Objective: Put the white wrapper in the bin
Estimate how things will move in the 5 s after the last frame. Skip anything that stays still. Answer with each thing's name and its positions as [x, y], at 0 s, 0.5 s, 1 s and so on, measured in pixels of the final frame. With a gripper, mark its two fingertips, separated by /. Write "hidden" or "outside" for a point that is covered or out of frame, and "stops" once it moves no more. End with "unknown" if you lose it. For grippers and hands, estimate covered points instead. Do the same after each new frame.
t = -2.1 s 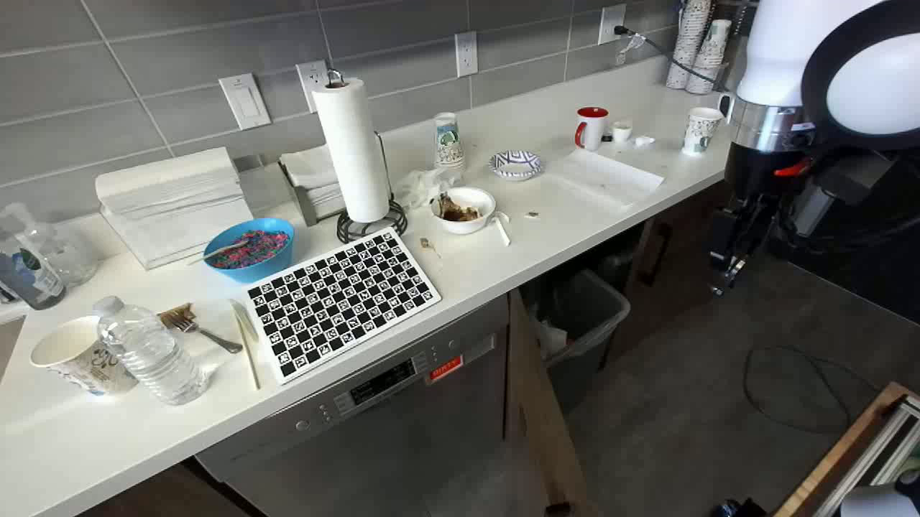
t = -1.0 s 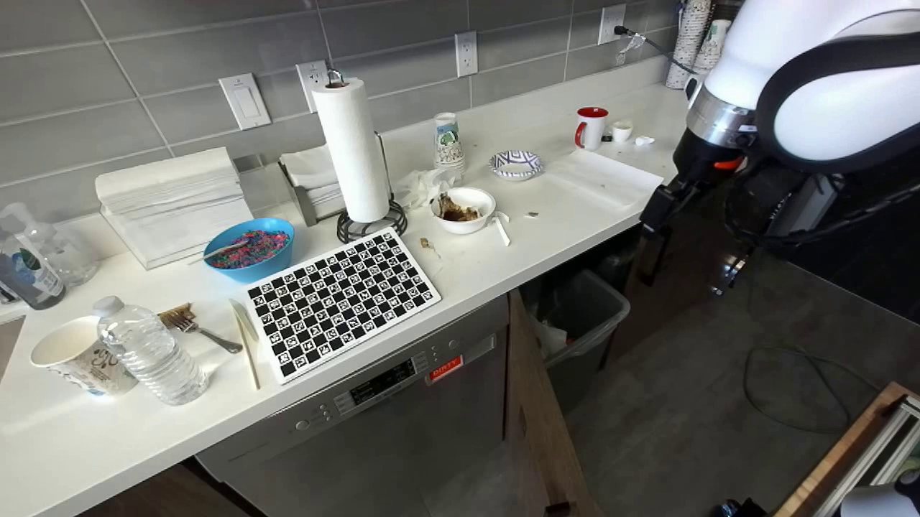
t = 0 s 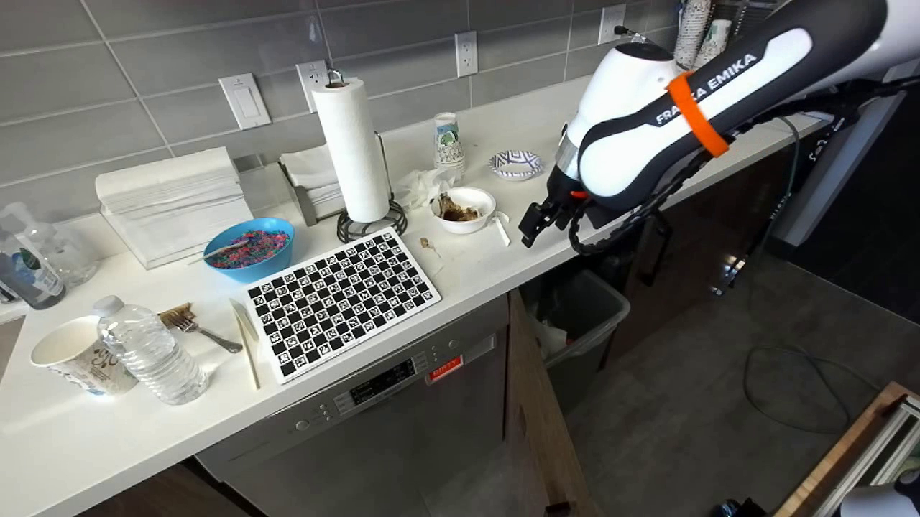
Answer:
white paper wrapper: [502, 228] [502, 228] [501, 228] [500, 228] [506, 225] [537, 210] [574, 204] [599, 230] [615, 272] [631, 313] [617, 314]
gripper: [557, 227]/[527, 244] [528, 232]/[499, 247] [517, 227]/[489, 241] [506, 233]/[491, 241] [506, 231]/[506, 231] [537, 218]/[537, 218] [576, 203]/[576, 203] [611, 234]/[611, 234] [640, 276]/[640, 276] [650, 316]/[650, 316] [626, 324]/[626, 324]

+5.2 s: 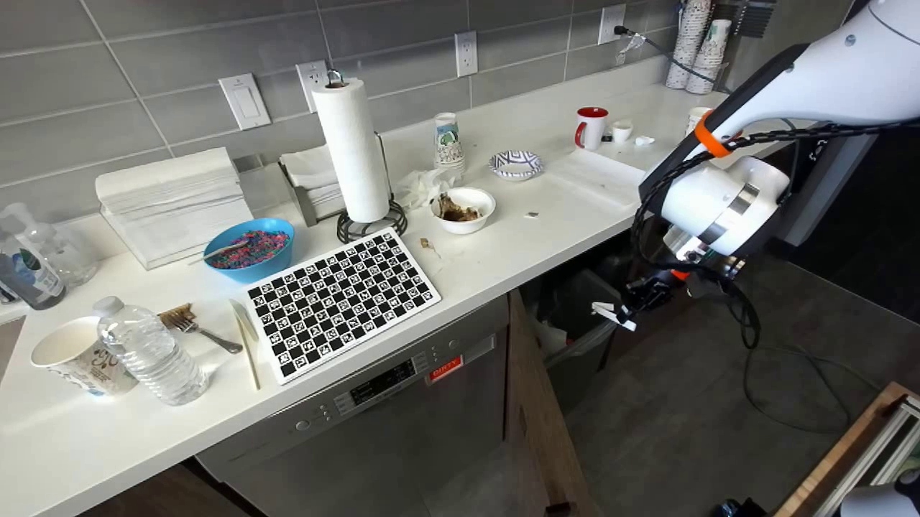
white paper wrapper: [611, 313] [604, 313] [596, 312] [589, 311] [586, 309] [582, 306] [579, 297] hidden hidden hidden hidden
gripper: [620, 322]/[620, 322] [620, 320]/[619, 320] [609, 317]/[609, 317] [590, 322]/[590, 322] [578, 323]/[578, 322] [577, 316]/[577, 316] [575, 304]/[575, 304] [571, 310]/[566, 296] [578, 323]/[567, 296] [599, 336]/[578, 311] [623, 339]/[594, 323]

